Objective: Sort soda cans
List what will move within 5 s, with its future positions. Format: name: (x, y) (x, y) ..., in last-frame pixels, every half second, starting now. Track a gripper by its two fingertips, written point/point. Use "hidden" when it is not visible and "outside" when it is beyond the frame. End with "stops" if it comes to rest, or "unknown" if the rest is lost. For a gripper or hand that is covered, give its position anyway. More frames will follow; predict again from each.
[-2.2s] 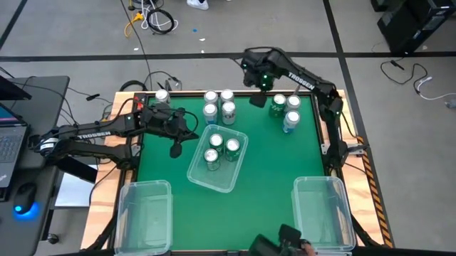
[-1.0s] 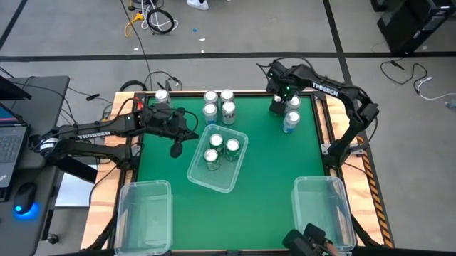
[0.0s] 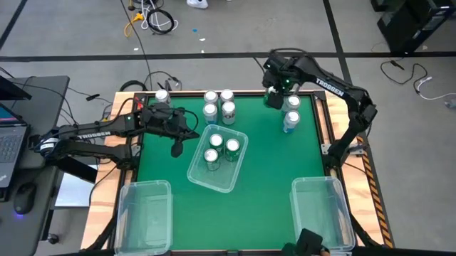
green soda can: (271, 97) (256, 117) (241, 137) (229, 154) (228, 158) (228, 160) (228, 160) stops
robot's left gripper: (200, 136)/(200, 136) (199, 132)/(199, 132) (199, 132)/(199, 132) (198, 133)/(198, 134) (198, 134)/(198, 134) (198, 135)/(198, 135) (198, 135)/(198, 136) (200, 138)/(200, 139) (203, 142)/(203, 142) (203, 140)/(203, 140) (179, 119)/(180, 119)
robot's right gripper: (272, 98)/(276, 88) (253, 118)/(256, 105) (236, 151)/(237, 138) (235, 160)/(235, 148) (233, 163)/(233, 150) (233, 164)/(233, 148) (229, 169)/(229, 153) (228, 188)/(228, 183) (239, 181)/(239, 181) (242, 170)/(242, 168) (229, 137)/(229, 133)

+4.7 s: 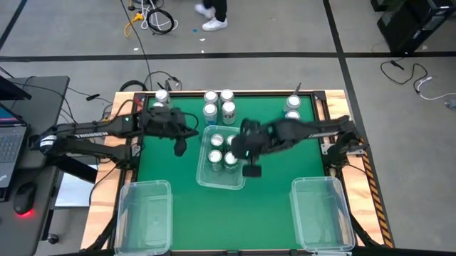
clear plastic bin: (145, 218) (145, 218) (145, 218) (145, 218) (145, 218) (145, 218) (148, 211) (151, 202) (153, 197) stops
robot's left gripper: (198, 133)/(198, 133) (166, 117)/(166, 117) (159, 150)/(159, 150) (150, 180)/(150, 180) (164, 171)/(164, 171) (160, 187)/(160, 187) (169, 175)/(169, 175) (178, 165)/(178, 165) (168, 122)/(168, 122) (169, 97)/(169, 97) (165, 94)/(170, 99)
robot's right gripper: (239, 152)/(239, 148) (227, 134)/(227, 130) (227, 136)/(227, 133) (226, 135)/(226, 132) (227, 135)/(226, 132) (227, 134)/(227, 131) (227, 134)/(227, 131) (227, 135)/(226, 132) (226, 141)/(226, 136) (225, 146)/(225, 140) (225, 147)/(224, 141)

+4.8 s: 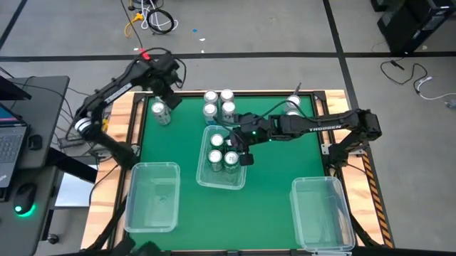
silver soda can: (164, 100) (164, 100) (164, 100) (164, 100) (164, 99) (165, 99) (165, 99) (170, 93) (183, 88) (195, 92) (197, 108)
robot's left gripper: (166, 94)/(168, 97) (162, 92)/(170, 100) (155, 92)/(165, 98) (157, 90)/(166, 97) (156, 89)/(165, 96) (156, 87)/(166, 95) (158, 91)/(167, 99) (161, 87)/(169, 95) (175, 78)/(182, 87) (184, 82)/(191, 92) (190, 98)/(197, 108)
robot's right gripper: (225, 147)/(224, 141) (226, 148)/(225, 142) (227, 149)/(226, 143) (227, 150)/(226, 144) (227, 150)/(226, 144) (228, 154)/(226, 147) (229, 158)/(226, 149) (229, 149)/(229, 142) (230, 143)/(229, 142) (231, 142)/(231, 142) (235, 142)/(235, 142)

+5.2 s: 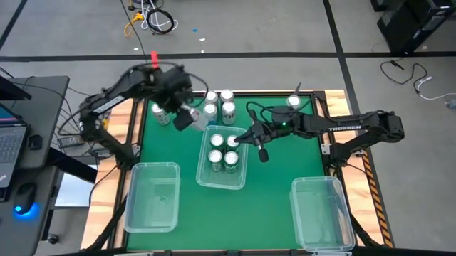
clear plastic bin: (153, 197) (153, 197) (153, 197) (152, 196) (150, 196) (148, 195) (146, 194) stops
silver soda can: (195, 118) (183, 151) (171, 184) hidden hidden hidden hidden hidden hidden hidden hidden
robot's left gripper: (182, 108)/(189, 119) (171, 142)/(175, 154) (157, 173)/(163, 185) (141, 185)/(149, 197) (137, 180)/(146, 191) (135, 175)/(144, 186) (135, 172)/(146, 185) (142, 173)/(152, 185) (159, 180)/(159, 181) (150, 181)/(150, 181) (157, 174)/(157, 174)
robot's right gripper: (234, 141)/(234, 141) (234, 140)/(234, 140) (234, 141)/(234, 141) (234, 145)/(234, 145) (234, 145)/(234, 145) (234, 152)/(234, 152) stops

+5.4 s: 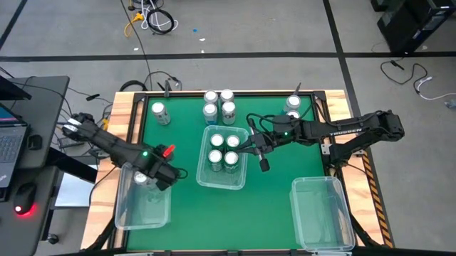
clear plastic bin: (144, 194) (156, 187) (165, 182) stops
silver soda can: (145, 181) (157, 174) (165, 169) stops
robot's left gripper: (157, 168)/(157, 168) (179, 162)/(179, 162) (186, 153)/(186, 153) (176, 129)/(176, 129) (165, 105)/(166, 105) (160, 103)/(168, 110) (156, 101)/(166, 108) (153, 105)/(164, 111) (153, 102)/(163, 108) (154, 104)/(164, 111) (153, 108)/(163, 116)

